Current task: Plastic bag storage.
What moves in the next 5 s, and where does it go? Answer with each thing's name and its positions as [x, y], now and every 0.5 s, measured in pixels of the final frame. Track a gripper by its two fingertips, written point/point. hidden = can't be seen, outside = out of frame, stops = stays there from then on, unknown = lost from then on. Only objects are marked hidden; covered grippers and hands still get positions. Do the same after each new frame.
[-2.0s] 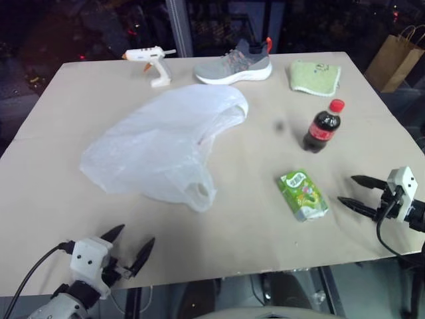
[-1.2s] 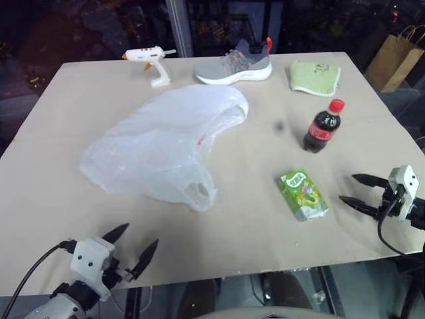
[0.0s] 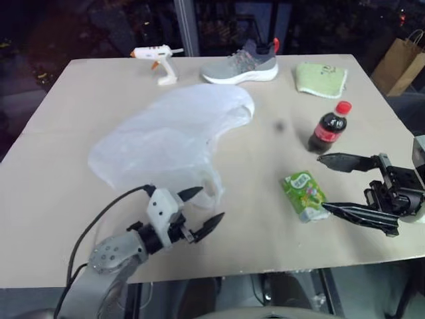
white plastic bag: [173, 144] [173, 144] [166, 137] [159, 132] [159, 132] [157, 132] [156, 133] [162, 132] [164, 135] [161, 135] [157, 135]
green drink carton: [305, 196] [305, 196] [305, 196] [309, 197] [314, 196] [314, 193] [294, 178] [234, 156] hidden [155, 163] [152, 162]
left gripper: [203, 187]/[224, 213] [229, 186]/[248, 210] [195, 178]/[201, 183] [159, 172]/[163, 174] [157, 168]/[160, 170] [160, 165]/[163, 167] [174, 163]/[177, 165] [200, 165]/[203, 167] [205, 168]/[208, 170] [197, 159]/[200, 161] [185, 155]/[188, 157]
right gripper: [321, 204]/[317, 158] [319, 203]/[317, 160] [304, 195]/[311, 160] [296, 199]/[311, 171] [301, 204]/[320, 180] [302, 200]/[319, 181] [284, 186]/[299, 168] [222, 166]/[233, 144] [192, 156]/[202, 131] [194, 151]/[208, 122] [244, 138]/[259, 118]

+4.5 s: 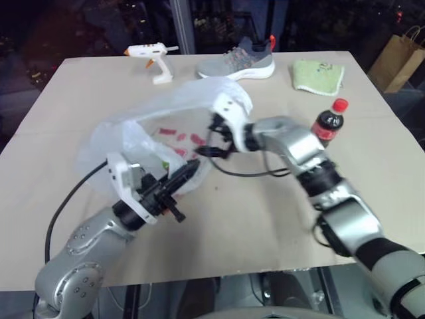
white plastic bag: [161, 135] [157, 135] [154, 135] [152, 135] [152, 134] [152, 134] [151, 136] [152, 136] stops
green drink carton: [155, 163] [152, 162] [148, 160] [146, 160] [146, 160] hidden hidden hidden hidden hidden hidden
cola bottle with red cap: [325, 128] [323, 128] [321, 128] [316, 130] [216, 140] [198, 140] [194, 144] [190, 144] [191, 145] [193, 146] [193, 147]
left gripper: [197, 159]/[200, 161] [185, 155]/[188, 157] [174, 151]/[177, 153] [171, 152]/[175, 154] [176, 154]/[179, 156] [179, 155]/[182, 157] [187, 143]/[191, 145] [186, 138]/[190, 140] [187, 138]/[191, 140] [188, 138]/[192, 140] [191, 139]/[195, 141]
right gripper: [194, 151]/[208, 122] [244, 138]/[259, 118] [294, 125]/[309, 114] [301, 126]/[316, 117] [197, 141]/[212, 126] [181, 132]/[195, 122] [166, 133]/[185, 124] [155, 126]/[179, 114] [129, 110]/[159, 95] [158, 117]/[179, 96] [216, 138]/[228, 116]

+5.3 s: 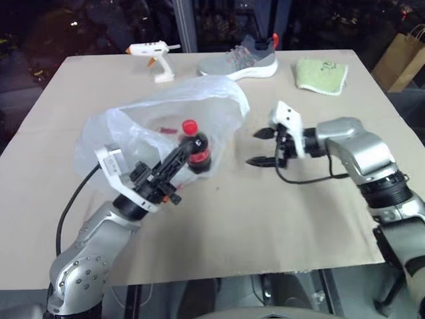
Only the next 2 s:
white plastic bag: [159, 134] [158, 134] [167, 130] [201, 101] [216, 82]
left gripper: [191, 140]/[195, 142] [191, 144]/[195, 146] [198, 130]/[202, 132] [161, 50]/[168, 51] [140, 33]/[147, 33]
right gripper: [246, 161]/[253, 136] [220, 108]/[236, 94] [241, 102]/[248, 97] [302, 45]/[306, 42] [339, 39]/[345, 37]

